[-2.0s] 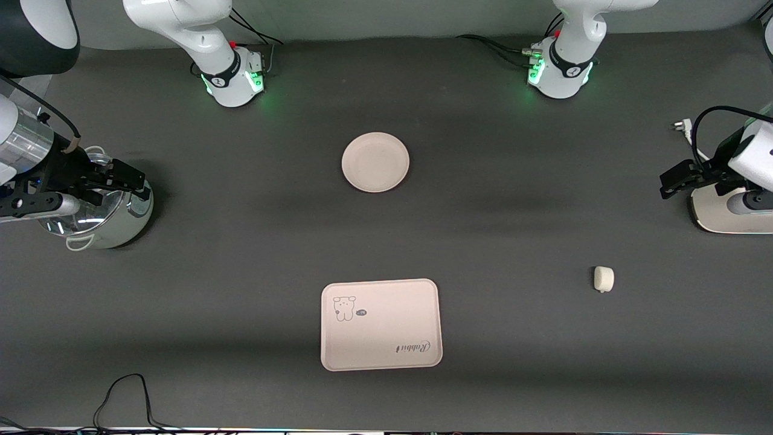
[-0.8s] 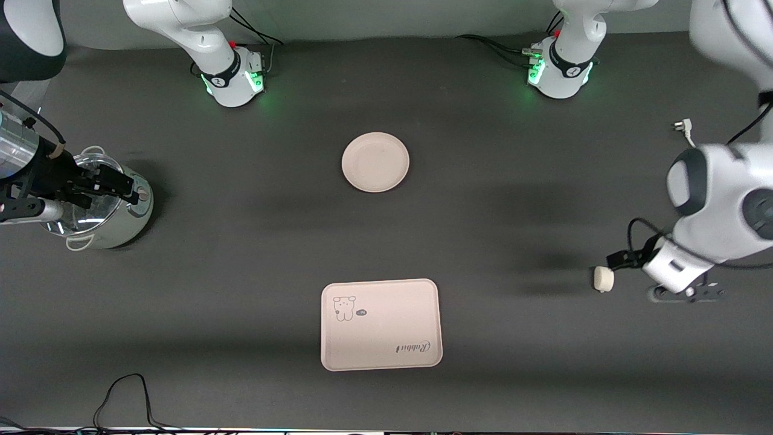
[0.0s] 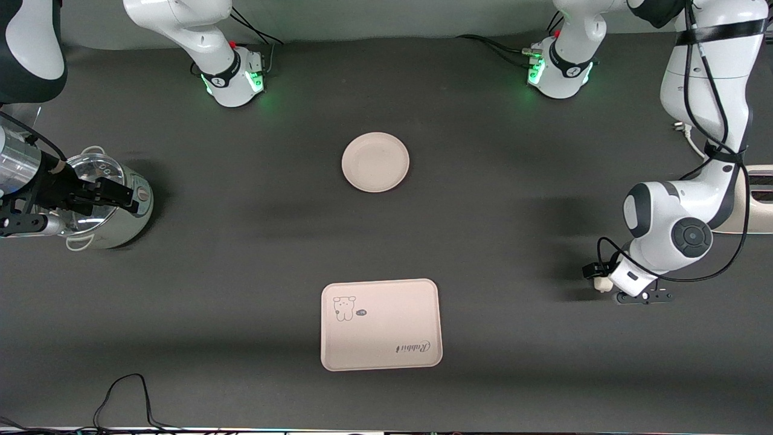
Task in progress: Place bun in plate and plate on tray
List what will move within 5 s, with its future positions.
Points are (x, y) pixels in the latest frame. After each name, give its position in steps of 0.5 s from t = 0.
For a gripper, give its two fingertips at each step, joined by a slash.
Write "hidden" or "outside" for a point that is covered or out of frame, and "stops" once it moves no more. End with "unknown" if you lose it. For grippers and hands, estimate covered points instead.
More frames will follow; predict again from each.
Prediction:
white bun: (604, 279) (604, 279) (599, 279) (534, 243) (433, 194) (384, 164) (373, 171) (372, 168) (381, 166) stops
robot's left gripper: (589, 276)/(621, 274) (596, 276)/(607, 275) (596, 273)/(600, 273) (532, 234)/(536, 235) (428, 179)/(431, 179) (373, 155)/(375, 154) (371, 168)/(374, 167) (369, 162)/(373, 161) (360, 163)/(383, 159) stops
robot's right gripper: (93, 211)/(135, 209) (93, 215)/(135, 213) (78, 223)/(119, 223) (85, 214)/(125, 214) (112, 192)/(149, 192) (155, 203)/(190, 200) (181, 198)/(213, 197) (191, 191)/(219, 192) (217, 183)/(243, 183) (247, 181)/(269, 185) (243, 183)/(264, 188)

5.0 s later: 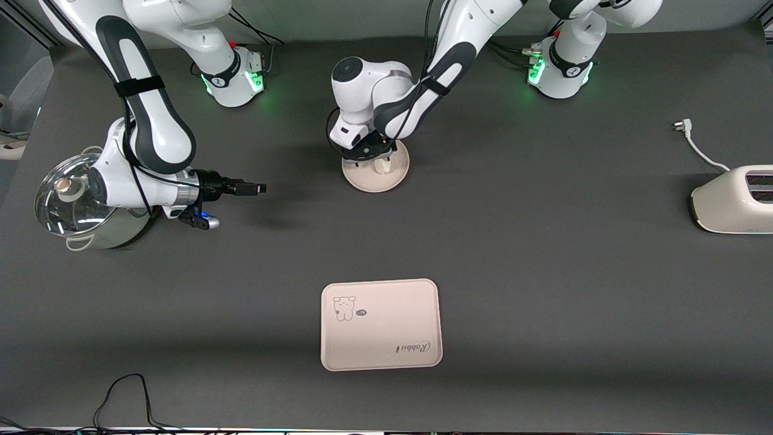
white bun: (383, 166) (384, 168) (386, 168) (387, 168) (388, 168) (388, 168) (389, 169) (389, 179) (381, 202) (377, 231) (375, 281)
round beige plate: (376, 162) (376, 162) (376, 162) (376, 162) (376, 162) (376, 162) (377, 163) (377, 172) (367, 193) (361, 221) (357, 269)
robot's left gripper: (357, 163)/(386, 157) (357, 168)/(386, 163) (390, 186)/(426, 183) (503, 221)/(551, 220) (630, 252)/(680, 253) (643, 232)/(693, 231) (657, 218)/(708, 214) (666, 212)/(719, 207) (662, 210)/(716, 205) (651, 209)/(703, 205) (655, 209)/(707, 205)
robot's right gripper: (243, 183)/(264, 188) (243, 183)/(265, 187) (255, 181)/(278, 185) (307, 172)/(330, 174) (328, 163)/(352, 164) (339, 159)/(359, 160) (346, 162)/(352, 163) (346, 167)/(348, 167) (337, 184)/(338, 184) (326, 200)/(328, 200) (320, 260)/(322, 260)

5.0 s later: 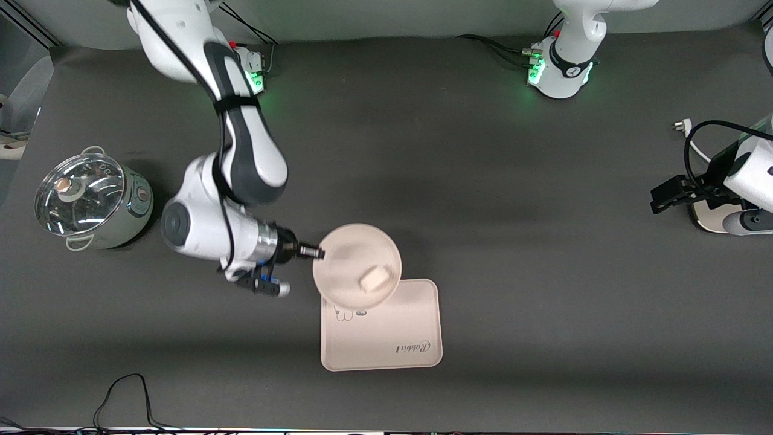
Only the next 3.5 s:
white bun: (374, 279) (381, 329) (390, 338) stops
round beige plate: (356, 267) (366, 314) (377, 323) stops
robot's right gripper: (320, 256)/(321, 256) (334, 299)/(335, 300) (347, 306)/(348, 307) (330, 302)/(349, 309) (270, 291)/(306, 294) (188, 280)/(230, 282) (121, 244)/(165, 244) (81, 200)/(124, 199)

